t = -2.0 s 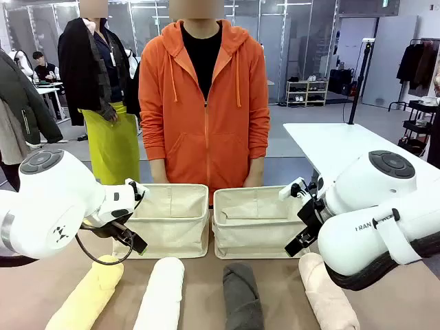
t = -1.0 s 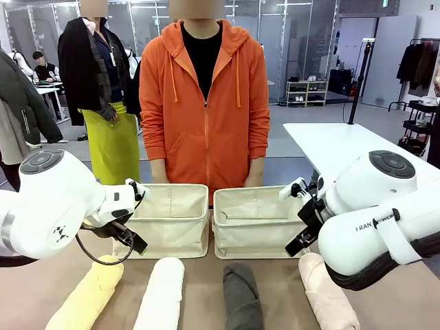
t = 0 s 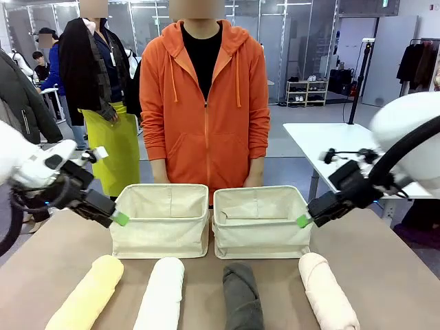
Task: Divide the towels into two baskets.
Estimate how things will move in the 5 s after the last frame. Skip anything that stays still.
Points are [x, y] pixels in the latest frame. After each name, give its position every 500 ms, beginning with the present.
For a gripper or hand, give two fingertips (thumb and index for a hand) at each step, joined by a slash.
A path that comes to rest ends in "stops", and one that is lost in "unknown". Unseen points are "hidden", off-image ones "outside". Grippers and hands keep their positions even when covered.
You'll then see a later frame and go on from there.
hand on the left: [170, 193]/[166, 204] [170, 193]/[166, 204] [171, 193]/[166, 204] [172, 191]/[167, 202] [168, 165]/[164, 175] [171, 174]/[163, 186] [171, 175]/[161, 188] [168, 175]/[158, 188] [163, 175]/[154, 189] stops
hand on the right: [243, 192]/[247, 204] [243, 192]/[247, 204] [244, 193]/[248, 204] [248, 194]/[252, 205] [263, 195]/[267, 206] [274, 195]/[278, 206] [273, 195]/[277, 206] [265, 196]/[269, 207] [252, 195]/[256, 206] [248, 193]/[252, 204] [248, 193]/[253, 204]
robot's left gripper: [128, 224]/[113, 223] [57, 198]/[49, 215] outside outside outside outside outside outside outside [35, 238]/[5, 245] [65, 261]/[36, 261]
robot's right gripper: [315, 224]/[298, 225] [392, 218]/[387, 197] outside outside stops

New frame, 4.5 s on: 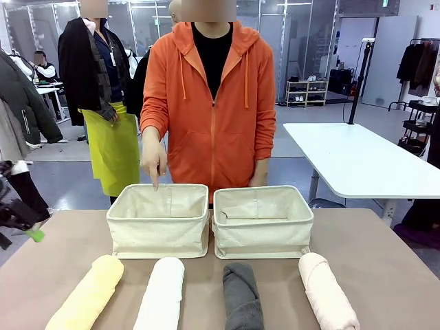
yellow rolled towel: [85, 296] [85, 296] [85, 296] [85, 296] [87, 296] [89, 296] [90, 296] [91, 294] [88, 286] [87, 281] [84, 277]
robot's left gripper: [35, 238]/[5, 245] [65, 261]/[36, 261] [84, 279]/[56, 276] [100, 294]/[72, 291] [105, 303]/[77, 299] [107, 304]/[79, 301] [107, 304]/[86, 302] [103, 305]/[97, 304] [104, 292]/[94, 290] [101, 283]/[95, 276] [100, 285]/[94, 277]

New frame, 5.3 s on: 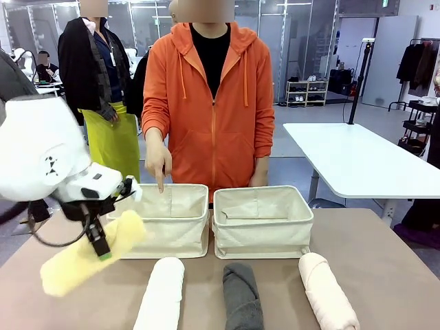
yellow rolled towel: [93, 254] [134, 199] [145, 200] [155, 201] [158, 204] [164, 215] [168, 222] stops
hand on the left: [167, 175]/[162, 192] [168, 176]/[162, 192] [168, 183]/[163, 197] [169, 190]/[165, 201] stops
robot's left gripper: [106, 262]/[102, 252] [141, 209]/[141, 198] [158, 192]/[161, 182] [161, 203]/[165, 194] [159, 214]/[166, 196] [162, 211]/[169, 192] [163, 212]/[170, 192] [163, 212]/[170, 192] [164, 207]/[170, 189] [146, 194]/[152, 181] [78, 201]/[81, 197]

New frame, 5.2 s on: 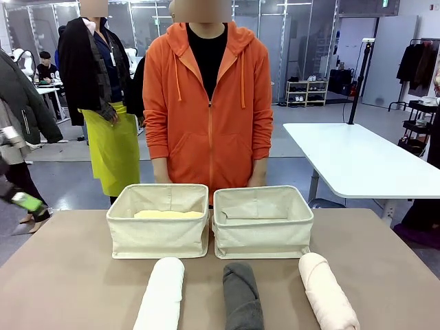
hand on the left: [172, 192]/[167, 203] [172, 192]/[167, 203] [176, 191]/[171, 202] [184, 190]/[179, 201] [190, 189]/[184, 200] [187, 189]/[181, 200] [180, 189]/[174, 200] [175, 189]/[169, 200] [171, 189]/[166, 200] stops
hand on the right: [247, 192]/[251, 204] [247, 192]/[251, 204] [248, 190]/[251, 201] [252, 180]/[256, 188] [260, 172]/[268, 189] [258, 175]/[265, 192] [253, 176]/[262, 192] [250, 177]/[258, 193] [247, 177]/[256, 194] [247, 179]/[256, 197] [246, 180]/[256, 198]
robot's left gripper: [44, 208]/[49, 209] outside outside stops
robot's right gripper: outside outside outside outside outside outside [420, 232]/[404, 212] [370, 240]/[346, 227] [349, 256]/[320, 246] [340, 273]/[309, 266] [335, 285]/[304, 280]

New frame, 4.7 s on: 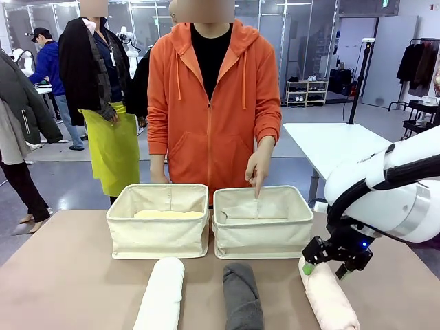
pale pink rolled towel: [329, 294] [329, 294] [329, 294] [330, 292] [333, 285] [332, 269] [321, 239] [298, 208] [270, 192] [261, 199] [257, 209]
hand on the right: [247, 180]/[256, 198] [246, 180]/[256, 198] [246, 180]/[255, 199] [245, 180]/[255, 198] [245, 178]/[255, 197] [245, 176]/[254, 195] [245, 176]/[255, 196] [246, 178]/[255, 196] [247, 182]/[255, 197] [249, 189]/[255, 201] [251, 192]/[256, 203]
robot's right gripper: [338, 278]/[307, 272] [334, 289]/[302, 286] [326, 298]/[307, 297] [322, 296]/[310, 296] [320, 282]/[311, 285] [323, 283]/[314, 286] [319, 266]/[313, 272] [279, 207]/[278, 215] [257, 192]/[257, 199] [251, 202]/[251, 208] [249, 196]/[250, 215]

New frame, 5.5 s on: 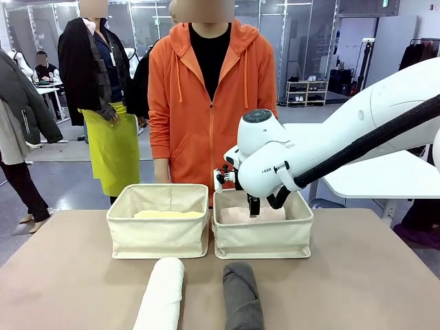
hand on the left: [172, 192]/[167, 203] [172, 192]/[167, 203] [172, 192]/[167, 203] [172, 192]/[167, 203] [172, 192]/[167, 203] [173, 192]/[168, 203] [173, 192]/[169, 203] [176, 191]/[171, 202] [178, 187]/[173, 198] [174, 174]/[166, 186] [168, 164]/[159, 177]
hand on the right: [252, 192]/[256, 204] [252, 192]/[256, 204] [252, 192]/[256, 204] [253, 192]/[257, 204] [254, 192]/[258, 204] [254, 192]/[258, 204] [255, 192]/[259, 204] [256, 193]/[260, 204] [261, 194]/[265, 205] [270, 194]/[274, 205] [277, 194]/[281, 205]
robot's right gripper: [250, 193]/[252, 214] [251, 194]/[253, 215] [251, 194]/[253, 215] [252, 192]/[254, 213] [272, 170]/[271, 190] [320, 190]/[311, 199] [376, 203]/[370, 193] outside/[439, 210] outside stops

